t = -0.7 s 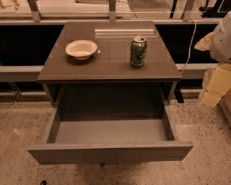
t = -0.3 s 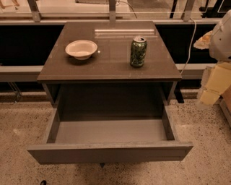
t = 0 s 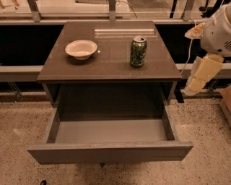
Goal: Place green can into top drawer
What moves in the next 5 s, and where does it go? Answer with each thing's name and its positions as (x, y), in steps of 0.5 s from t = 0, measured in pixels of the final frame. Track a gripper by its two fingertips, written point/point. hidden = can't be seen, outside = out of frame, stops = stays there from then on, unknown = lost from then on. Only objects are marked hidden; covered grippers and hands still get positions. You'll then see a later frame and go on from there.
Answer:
green can: (138, 52) (138, 52) (138, 52) (138, 52) (138, 52) (138, 52) (138, 52) (138, 52) (138, 51) (143, 57) (158, 77)
robot gripper with yellow fingers: (188, 93)/(186, 35) (162, 69)/(166, 23) (151, 61)/(161, 21) (146, 61)/(161, 25) (139, 60)/(160, 32) (132, 58)/(154, 34) (130, 54)/(147, 36) (130, 50)/(141, 37) (131, 48)/(140, 36) (137, 55)/(144, 41) (153, 79)/(157, 61)

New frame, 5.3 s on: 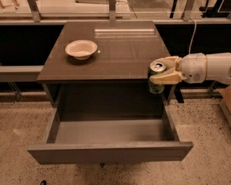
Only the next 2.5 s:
green can: (157, 77) (149, 88) (139, 104) (138, 109) (136, 115) (136, 117)
robot gripper with yellow fingers: (151, 79)/(156, 61) (145, 91)/(148, 73) (136, 108)/(138, 91) (135, 113)/(137, 96) (133, 117)/(135, 101) (133, 122)/(134, 102)

